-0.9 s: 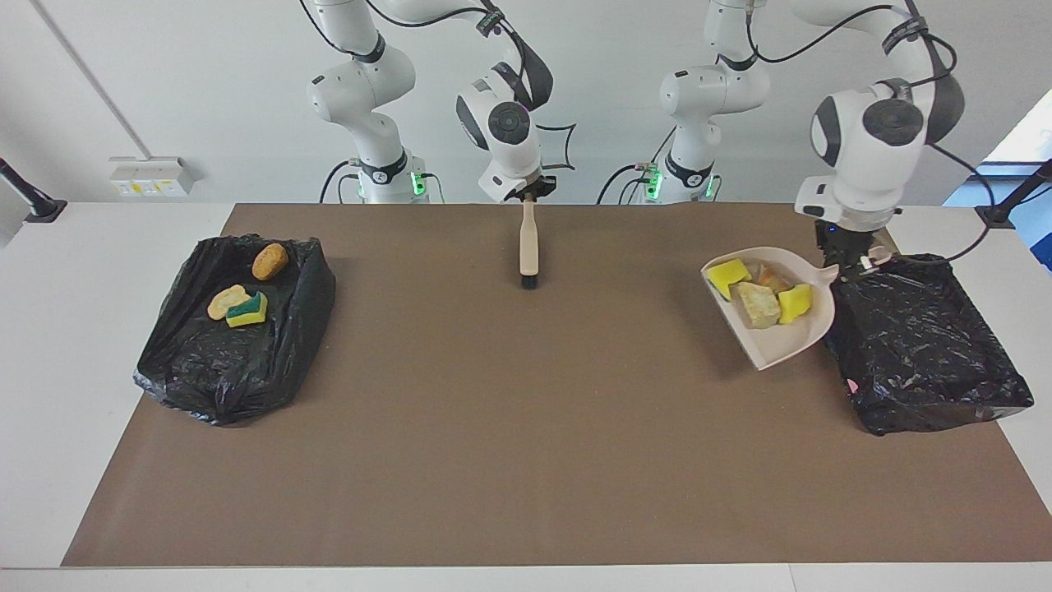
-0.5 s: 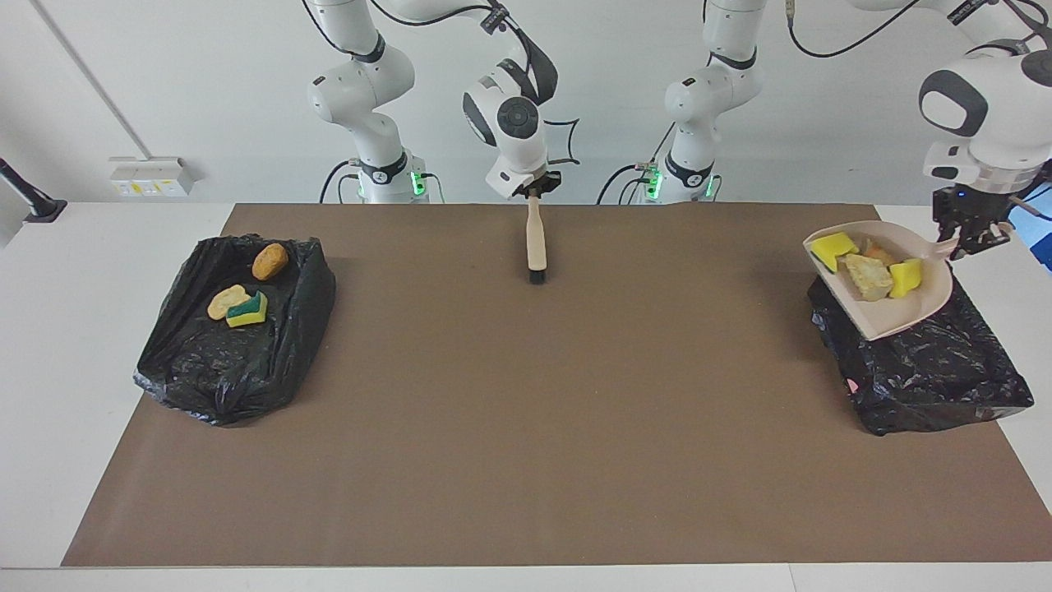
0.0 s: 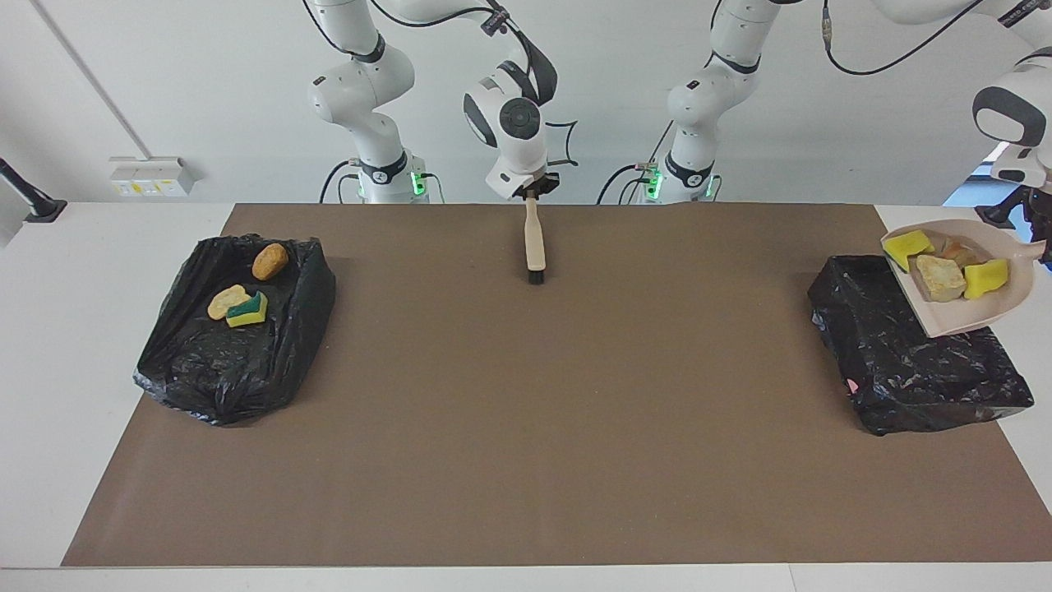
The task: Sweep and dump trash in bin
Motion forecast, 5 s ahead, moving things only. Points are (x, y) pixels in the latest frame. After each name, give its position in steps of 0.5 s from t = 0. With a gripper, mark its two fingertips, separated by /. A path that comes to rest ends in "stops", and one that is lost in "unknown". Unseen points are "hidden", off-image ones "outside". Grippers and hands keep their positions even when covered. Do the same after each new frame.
beige dustpan: (965, 273) (991, 289) (1003, 282) (977, 288) (875, 337) (765, 373) (674, 391) (599, 407) (560, 403) (554, 406) (551, 408)
yellow sponge: (906, 248) (899, 286) stops
yellow sponge: (985, 278) (973, 301) (941, 321) stops
pale bread chunk: (939, 276) (924, 314) (902, 321) stops
golden brown pastry: (957, 255) (947, 279) (922, 295) stops
robot's left gripper: (1041, 244)/(1050, 257) outside outside outside (936, 289)/(952, 301) (786, 315)/(804, 322) (655, 329)/(672, 331) (579, 350)/(595, 349) (544, 349)/(560, 347) (537, 351)/(553, 350) (530, 350)/(562, 347)
robot's right gripper: (526, 198)/(536, 197) (526, 205)/(536, 204) (518, 208)/(552, 204) (528, 215)/(567, 209) (467, 251)/(513, 250) (345, 254)/(397, 256) (239, 197)/(298, 199) stops

